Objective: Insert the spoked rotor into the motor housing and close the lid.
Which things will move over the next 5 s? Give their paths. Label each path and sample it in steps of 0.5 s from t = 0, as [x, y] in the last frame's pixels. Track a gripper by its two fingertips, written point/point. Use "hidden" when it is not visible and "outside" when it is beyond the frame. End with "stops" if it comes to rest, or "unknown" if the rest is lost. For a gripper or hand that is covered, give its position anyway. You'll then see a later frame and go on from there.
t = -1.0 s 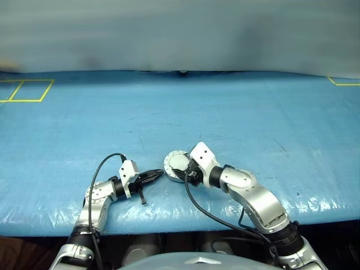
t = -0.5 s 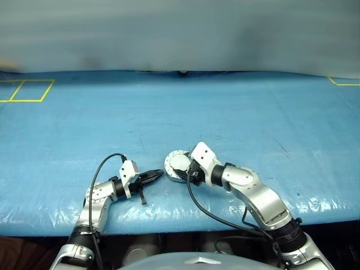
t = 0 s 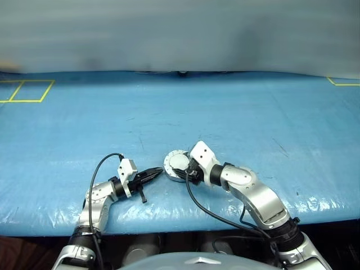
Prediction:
left gripper: [163, 168]/[163, 170] [163, 168]/[163, 170] [163, 168]/[163, 170] [163, 168]/[163, 170] [163, 168]/[163, 170] [163, 168]/[163, 170] [159, 163]/[160, 165] [164, 163]/[165, 165] [168, 163]/[169, 165] stops
right gripper: [172, 169]/[184, 154] [170, 169]/[183, 154] [170, 169]/[183, 154] [170, 169]/[184, 154] [170, 169]/[183, 154] [170, 169]/[183, 154] [170, 169]/[183, 154] [171, 169]/[183, 154] [172, 169]/[186, 152] [180, 165]/[197, 153] [180, 165]/[194, 163]

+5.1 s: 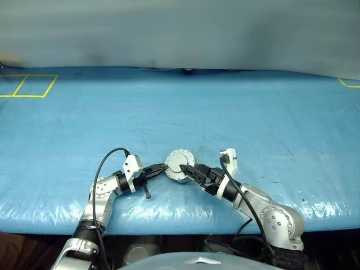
round silver lid: [180, 163] [179, 163] [183, 152] [190, 129] [174, 137] [164, 140] [154, 129] [144, 118] [132, 123] [130, 124] [125, 125]
silver motor housing: [180, 167] [179, 166] [183, 155] [190, 132] [174, 139] [164, 142] [154, 131] [145, 120] [133, 125] [131, 127] [125, 128]
left gripper: [168, 164]/[169, 167] [167, 164]/[168, 167] [164, 152]/[165, 154] [163, 144]/[165, 147] [171, 137]/[170, 145] [170, 131]/[167, 142] [159, 121]/[156, 132] [148, 111]/[146, 121] [137, 110]/[136, 125] [111, 105]/[119, 129] [168, 125]/[183, 143]
right gripper: [179, 165]/[192, 165] [188, 163]/[191, 169] [193, 152]/[195, 158] [201, 132]/[201, 139] [186, 138]/[189, 145] [184, 142]/[187, 149] [196, 137]/[198, 144] [208, 132]/[209, 139] [212, 135]/[213, 143] [216, 136]/[217, 143] [224, 144]/[239, 139]

